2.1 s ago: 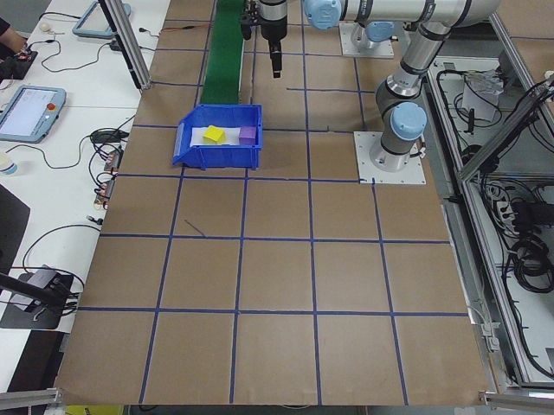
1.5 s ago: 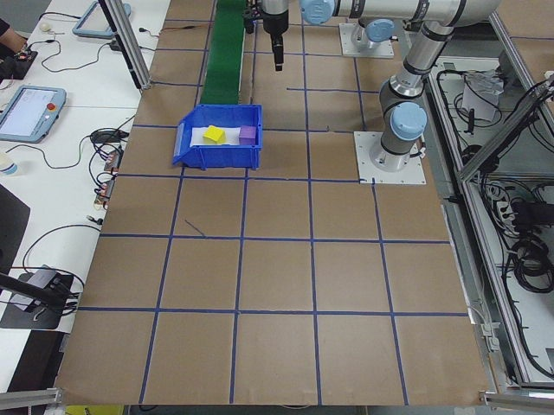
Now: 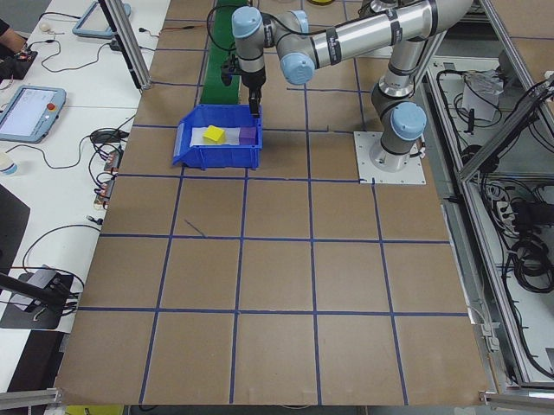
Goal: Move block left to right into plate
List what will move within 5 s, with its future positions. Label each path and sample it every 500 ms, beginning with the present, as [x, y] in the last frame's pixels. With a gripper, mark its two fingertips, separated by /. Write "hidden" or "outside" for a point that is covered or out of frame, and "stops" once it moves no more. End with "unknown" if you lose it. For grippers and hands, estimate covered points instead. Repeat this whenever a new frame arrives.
purple block: [248, 136] [248, 136] [248, 136] [246, 133] [242, 127] [238, 120] [231, 98] [223, 85] [216, 89] [213, 91] [215, 86]
right gripper: [255, 118]/[255, 110] [252, 126]/[252, 119] [248, 135]/[248, 127] [244, 137]/[245, 129] [240, 131]/[241, 123] [236, 126]/[237, 117] [229, 103]/[230, 95] [222, 90]/[223, 82] [216, 93]/[217, 85] [214, 97]/[215, 87] [203, 117]/[205, 108]

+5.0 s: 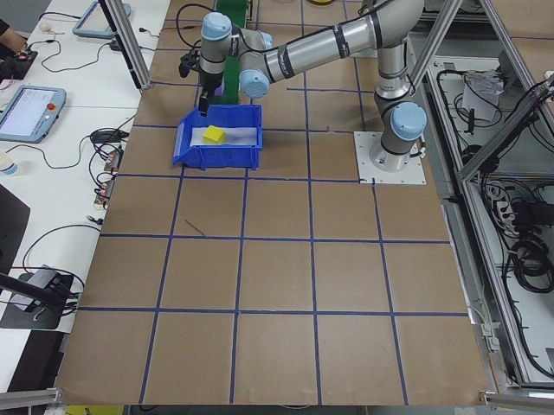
purple block: [215, 86] hidden hidden hidden hidden hidden [219, 52] [220, 47] [221, 42] [222, 38] [223, 33]
yellow block: [214, 136] [214, 136] [214, 135] [212, 127] [210, 119] [215, 97] [221, 81] [223, 84] [224, 87] [225, 82] [226, 76]
right gripper: [203, 116]/[205, 107] [208, 129]/[208, 120] [214, 140]/[211, 132] [212, 132]/[209, 124] [211, 124]/[208, 116] [217, 100]/[214, 93] [223, 82]/[220, 75] [222, 81]/[220, 74] [222, 80]/[220, 74] [245, 76]/[243, 71] [267, 73]/[266, 68]

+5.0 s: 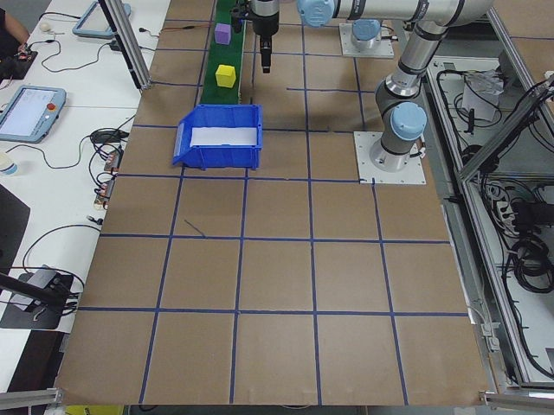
purple block: [222, 34] [223, 29] [224, 25] [225, 21] hidden hidden hidden hidden hidden hidden hidden
yellow block: [226, 76] [226, 71] [227, 65] [227, 60] [228, 56] [228, 51] [229, 46] [230, 41] [230, 36] [231, 32] [232, 28]

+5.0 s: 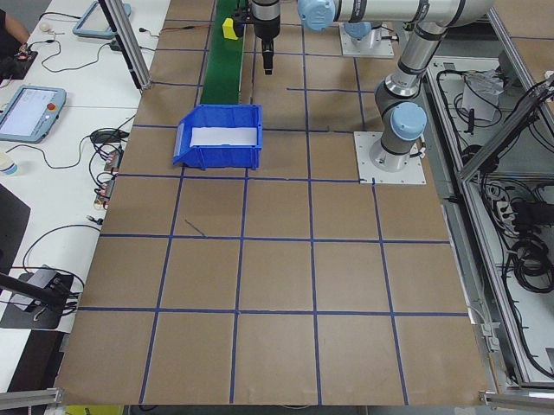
yellow block: [232, 29] [232, 25] [233, 21] [233, 17] [236, 9] [238, 3] hidden hidden hidden hidden hidden
left gripper: outside outside outside [222, 12]/[226, 7] [231, 8]/[233, 3] [237, 5]/[239, 0] outside outside outside outside outside

